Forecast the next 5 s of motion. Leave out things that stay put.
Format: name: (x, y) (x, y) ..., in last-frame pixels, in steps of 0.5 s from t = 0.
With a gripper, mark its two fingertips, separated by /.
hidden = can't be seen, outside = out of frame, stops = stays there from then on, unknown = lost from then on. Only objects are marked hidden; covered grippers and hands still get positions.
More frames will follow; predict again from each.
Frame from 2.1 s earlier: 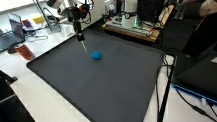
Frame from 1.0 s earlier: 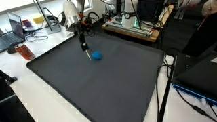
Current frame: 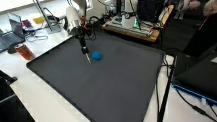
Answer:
thin wooden stick: (88, 58) (89, 59) (89, 60) (89, 59) (86, 57) (86, 56) (86, 53) (88, 52) (90, 52) (93, 50) (95, 48)
gripper: (87, 53)/(87, 53) (88, 54)/(88, 54) (89, 56)/(89, 55) (88, 54)/(88, 54) (86, 51)/(86, 51) (85, 51)/(86, 51) (87, 48)/(87, 47) (88, 46)/(88, 46) (91, 47)/(92, 47) (94, 45)/(94, 45) (95, 42)/(96, 42)

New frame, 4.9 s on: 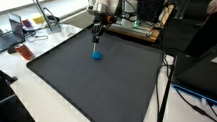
thin wooden stick: (95, 48) (95, 49) (97, 47) (98, 48) (99, 49) (98, 49) (99, 47) (100, 45) (101, 43) (99, 46) (95, 51)
gripper: (95, 43)/(96, 43) (96, 44)/(97, 44) (98, 42)/(99, 42) (100, 43)/(101, 43) (100, 44)/(102, 44) (99, 44)/(100, 45) (99, 45)/(101, 46) (103, 38)/(104, 39) (104, 35)/(106, 37) (101, 40)/(103, 41) (97, 45)/(98, 47)

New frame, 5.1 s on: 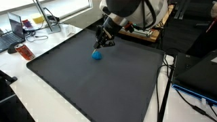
thin wooden stick: (94, 51) (92, 53) (91, 56) (91, 57) (91, 56) (90, 56) (89, 54) (88, 53) (89, 48) (92, 37) (95, 30)
gripper: (96, 46)/(98, 47) (94, 48)/(95, 50) (94, 51)/(95, 53) (93, 52)/(94, 54) (92, 52)/(93, 54) (91, 52)/(92, 53) (89, 50)/(90, 52) (87, 48)/(87, 49) (88, 44)/(89, 44) (90, 31)/(91, 32) (93, 23)/(94, 24)

